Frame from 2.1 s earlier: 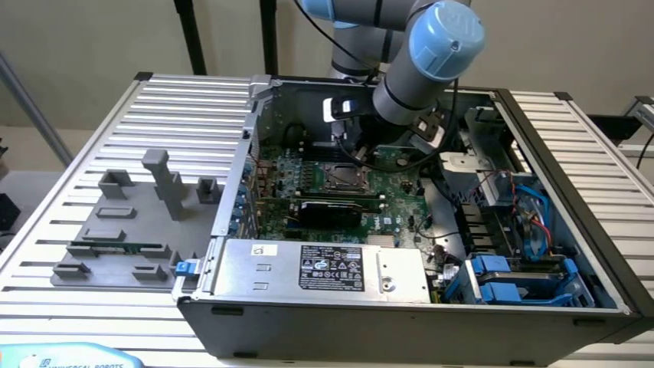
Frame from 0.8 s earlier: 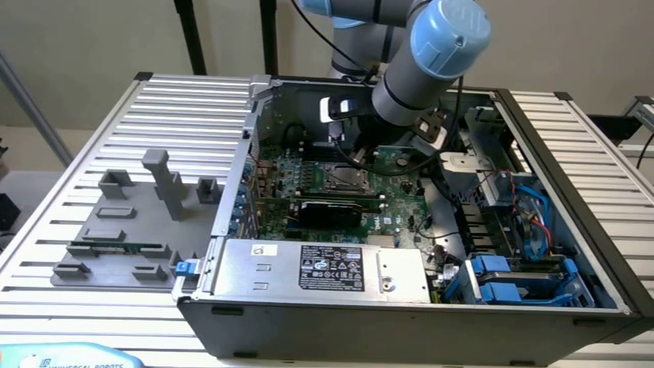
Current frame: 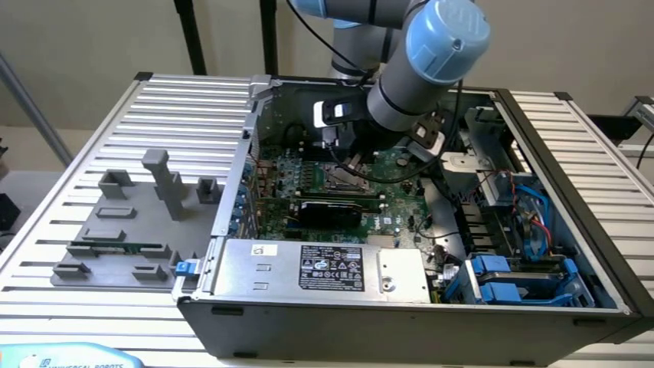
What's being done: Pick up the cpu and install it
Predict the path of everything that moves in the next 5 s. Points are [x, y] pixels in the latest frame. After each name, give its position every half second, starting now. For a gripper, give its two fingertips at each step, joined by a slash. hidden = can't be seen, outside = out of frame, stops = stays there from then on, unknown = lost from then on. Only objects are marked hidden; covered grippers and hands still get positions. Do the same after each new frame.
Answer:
gripper: [348, 166]/[348, 165] [346, 168]/[346, 167] [346, 166]/[346, 166] [345, 167]/[345, 167] [342, 170]/[342, 170] [339, 173]/[339, 173] [336, 173]/[336, 173] [333, 173]/[333, 173] [331, 174]/[332, 174] [330, 176]/[330, 176] [328, 179]/[328, 179]

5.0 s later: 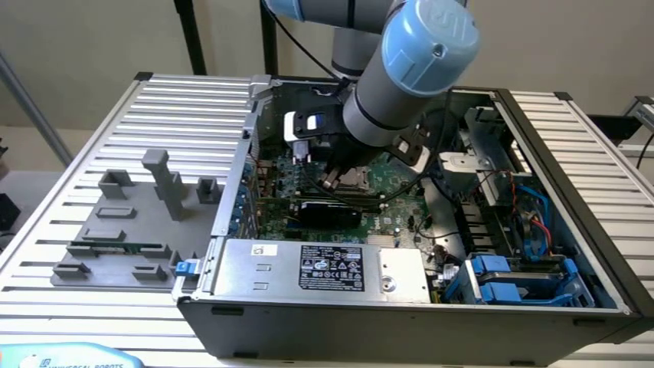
gripper: [328, 179]/[328, 179] [326, 181]/[326, 181] [324, 182]/[324, 182] [323, 184]/[323, 184] [322, 185]/[322, 184] stops

